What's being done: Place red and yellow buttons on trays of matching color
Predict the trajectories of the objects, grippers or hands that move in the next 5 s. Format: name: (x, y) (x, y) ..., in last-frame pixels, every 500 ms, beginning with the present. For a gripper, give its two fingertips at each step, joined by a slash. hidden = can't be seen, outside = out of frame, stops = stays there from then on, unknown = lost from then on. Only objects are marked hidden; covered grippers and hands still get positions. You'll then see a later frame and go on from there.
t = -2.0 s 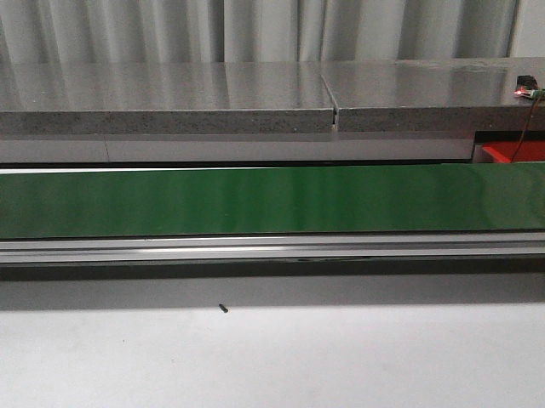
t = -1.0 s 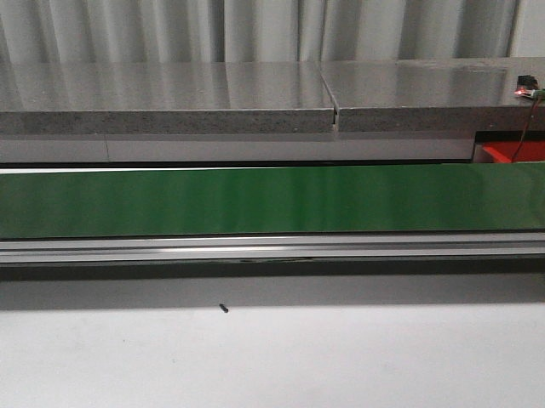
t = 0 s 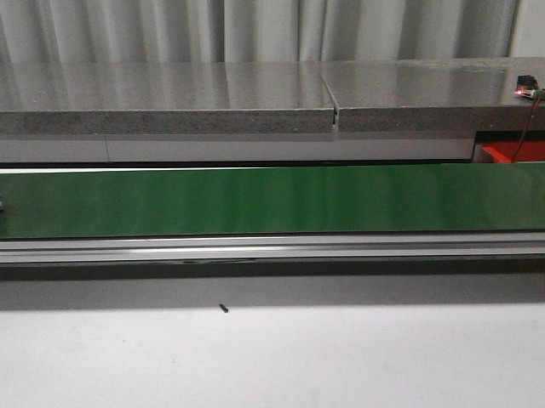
yellow push button: (1, 205) (12, 190) (23, 175) (49, 174) (77, 173) (104, 173) (130, 172) (157, 172) (184, 172) (210, 171) (240, 170)

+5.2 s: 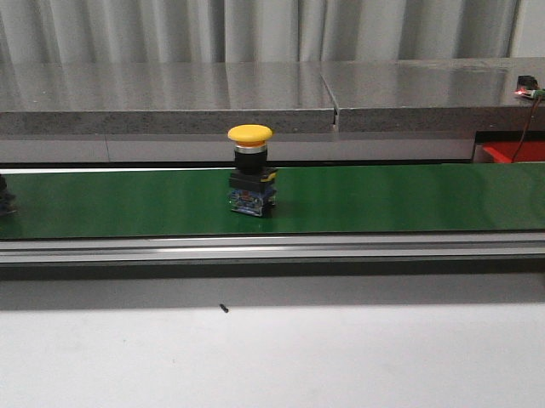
yellow push button: (252, 170) (281, 170) (309, 169) (333, 168) (356, 167) (375, 166) hidden hidden hidden hidden hidden
yellow push button: (4, 196) (20, 185) (37, 175) (61, 175) (85, 175) (110, 174) (139, 173) (167, 173) (198, 172) (230, 172) (259, 171)
robot's right gripper: outside outside outside (391, 46)/(440, 64) (350, 138)/(395, 146) (359, 142)/(384, 145) (458, 71)/(484, 78) outside outside outside outside

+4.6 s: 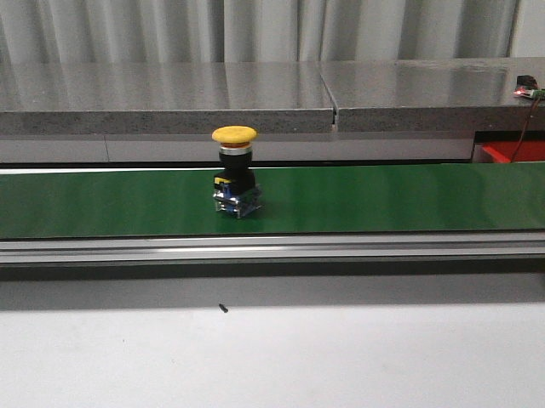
yellow push button: (236, 172) (265, 171) (293, 171) (320, 170) (348, 169) (375, 169) (385, 162) (486, 138) hidden hidden hidden
robot's right gripper: outside outside outside (511, 33)/outside (440, 124)/(504, 135) (376, 132)/(429, 132) (368, 141)/(398, 140) (442, 102)/(476, 105) outside outside outside

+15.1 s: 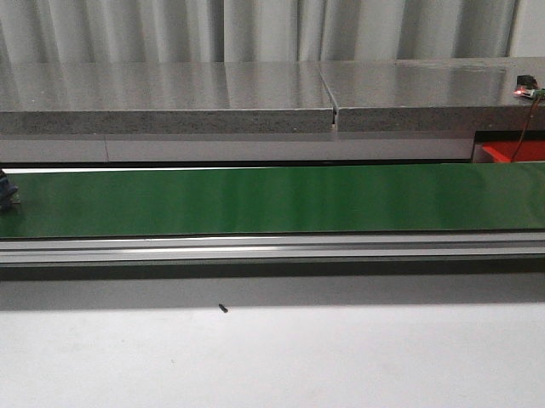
yellow push button: (5, 190) (16, 172) (43, 171) (69, 170) (95, 169) (122, 169) (150, 169) (178, 168) (206, 168) (233, 167) (249, 167)
yellow push button: hidden hidden hidden hidden hidden hidden hidden hidden hidden (4, 192) (7, 178)

